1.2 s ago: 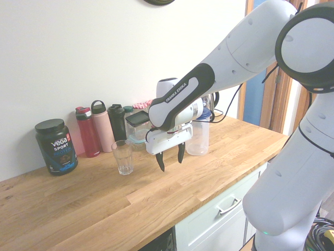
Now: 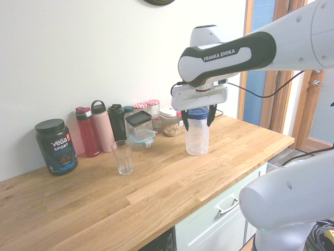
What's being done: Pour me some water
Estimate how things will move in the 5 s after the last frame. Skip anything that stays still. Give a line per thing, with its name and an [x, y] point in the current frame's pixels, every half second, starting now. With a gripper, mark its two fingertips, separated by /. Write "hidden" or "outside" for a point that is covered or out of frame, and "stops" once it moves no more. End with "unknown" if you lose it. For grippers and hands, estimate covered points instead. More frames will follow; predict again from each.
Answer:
clear plastic pitcher with blue lid: [197, 132] [197, 132] [197, 132] [197, 132] [197, 132] [186, 124] [175, 116] [165, 111] [158, 118] [152, 125] [147, 132]
robot gripper with black fingers: [187, 131]/[208, 127] [190, 130]/[208, 127] [193, 130]/[209, 127] [196, 129]/[208, 127] [199, 129]/[206, 127] [190, 118]/[197, 116] [181, 108]/[187, 105] [172, 101]/[178, 98] [163, 107]/[168, 104] [154, 113]/[159, 111] [148, 118]/[152, 117]

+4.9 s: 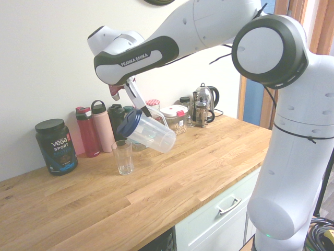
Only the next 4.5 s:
clear plastic pitcher with blue lid: [147, 131] [147, 135] [148, 134] [151, 130] [160, 119] [170, 112] [184, 114] [193, 118] [196, 126] [197, 129]
robot gripper with black fingers: [148, 118]/[152, 116] [147, 120]/[151, 118] [148, 119]/[152, 117] [152, 116]/[155, 114] [166, 104]/[169, 102] [179, 99]/[183, 97] [192, 107]/[197, 105] [201, 114]/[207, 112] [203, 122]/[208, 119] [204, 125]/[210, 122]

